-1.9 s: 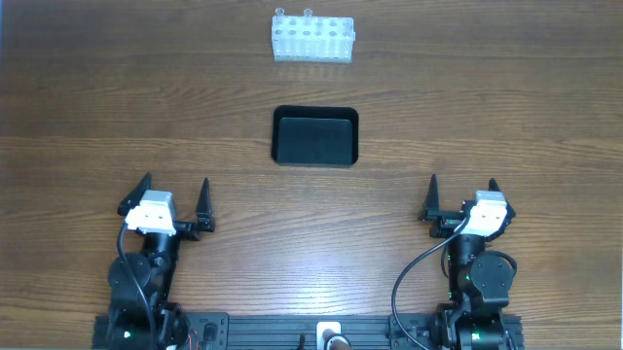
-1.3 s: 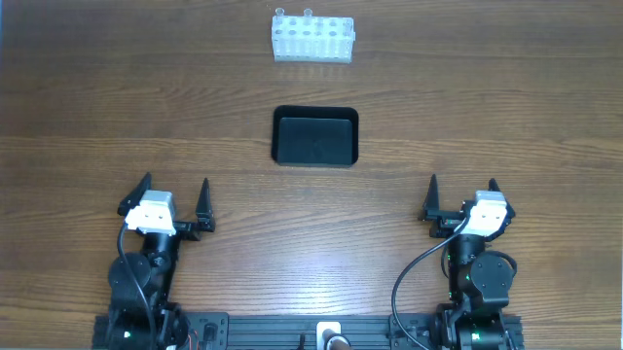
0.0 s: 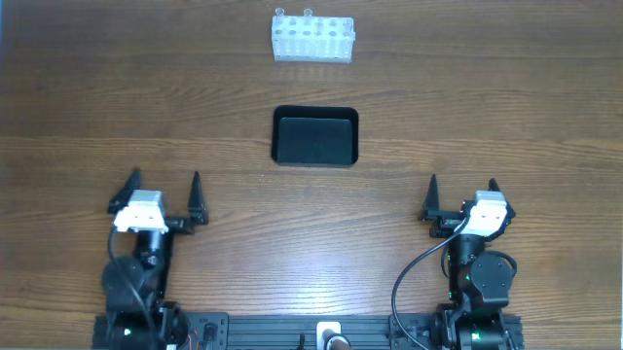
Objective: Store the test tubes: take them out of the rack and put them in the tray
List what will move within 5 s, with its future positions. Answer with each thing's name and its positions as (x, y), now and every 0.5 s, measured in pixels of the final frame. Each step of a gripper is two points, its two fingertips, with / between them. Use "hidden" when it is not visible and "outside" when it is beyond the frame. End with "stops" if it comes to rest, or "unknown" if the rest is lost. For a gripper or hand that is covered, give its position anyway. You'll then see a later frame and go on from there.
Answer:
robot's left gripper: (141, 170)/(196, 172) (129, 73)/(192, 81) outside (246, 9)/(291, 10) (246, 6)/(291, 6) (252, 6)/(293, 6) (267, 5)/(294, 7) (275, 6)/(286, 7) (278, 6)/(283, 6) (279, 8)/(284, 8) outside

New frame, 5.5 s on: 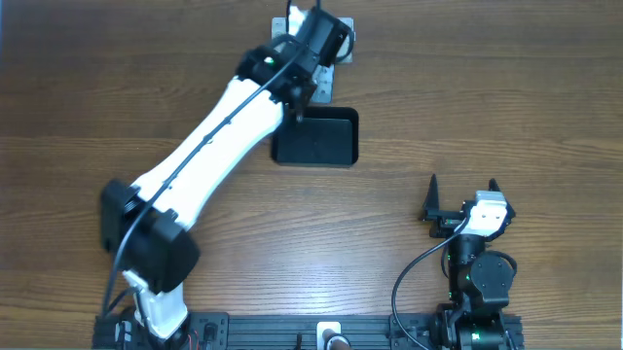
robot's left gripper: (303, 71)/(308, 71) (299, 94)/(304, 94) (283, 103)/(288, 103) (285, 109)/(290, 109) (286, 116)/(290, 116) (282, 115)/(297, 115) (271, 24)/(294, 23) outside outside/(315, 9) stops

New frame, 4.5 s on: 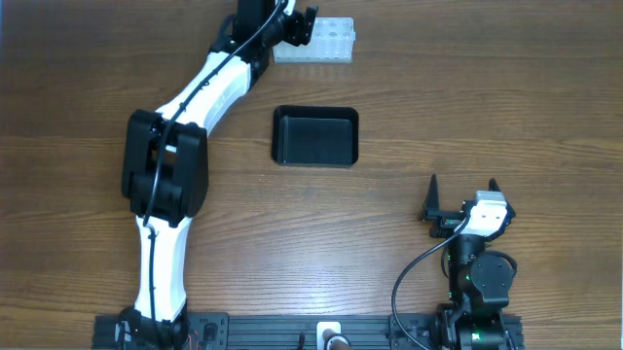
clear test tube: hidden hidden hidden hidden hidden hidden hidden hidden (293, 76) (295, 93) (295, 113)
robot's left gripper: outside/(317, 6) outside/(318, 8) (290, 0)/(318, 12) (297, 2)/(314, 10) (304, 5)/(314, 10) (309, 10)/(313, 12) (311, 10)/(315, 12) outside outside (298, 74)/(303, 74) (298, 92)/(303, 92)

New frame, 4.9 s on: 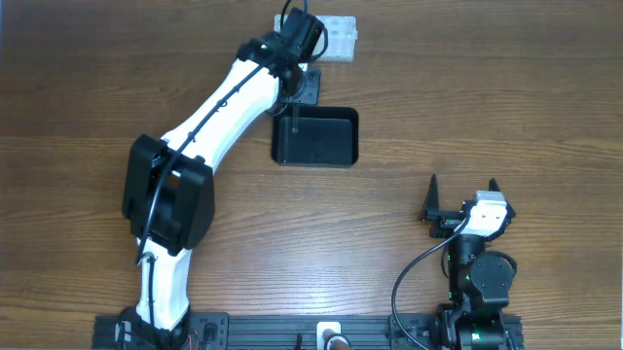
clear test tube: (295, 111) (296, 121) (297, 128) (298, 135) (302, 138) (306, 141) (310, 143) stops
robot's left gripper: (298, 89)/(303, 89) (299, 99)/(304, 99) (300, 108)/(305, 109) (301, 111)/(306, 112) (299, 111)/(309, 112) (288, 87)/(314, 89) outside (106, 109)/(170, 109) (137, 162)/(194, 167) (154, 173)/(206, 180) (149, 173)/(202, 179)

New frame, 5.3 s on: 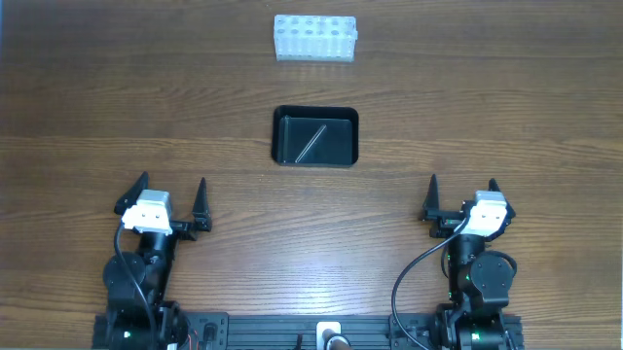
robot's right gripper: (436, 176)/(490, 181) (437, 176)/(490, 181) (437, 176)/(490, 180) (434, 140)/(491, 139) (373, 59)/(423, 50) (290, 34)/(336, 22) (287, 27)/(331, 21) (291, 15)/(334, 12) (303, 20)/(335, 19) (313, 19)/(327, 19) (317, 20)/(324, 19)

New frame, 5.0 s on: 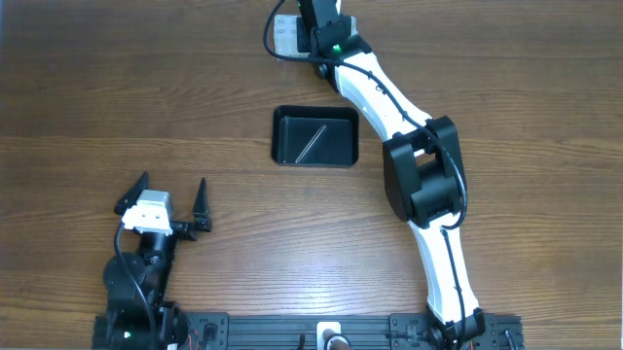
clear test tube: (311, 143) (311, 143) (311, 143) (311, 143) (311, 143) (309, 142) (302, 139) (301, 137) (329, 146) (332, 149) (333, 150)
clear test tube: hidden hidden hidden hidden (315, 104) (311, 130) (308, 136) (307, 140) stops
robot's right gripper: (317, 20)/(324, 19) (319, 20)/(322, 19) (322, 8)/(325, 8) outside (308, 89)/(311, 88) (306, 110)/(309, 110) (306, 114)/(309, 114) (300, 122)/(311, 121) (298, 109)/(315, 107) (337, 15)/(378, 11) (332, 22)/(369, 17)

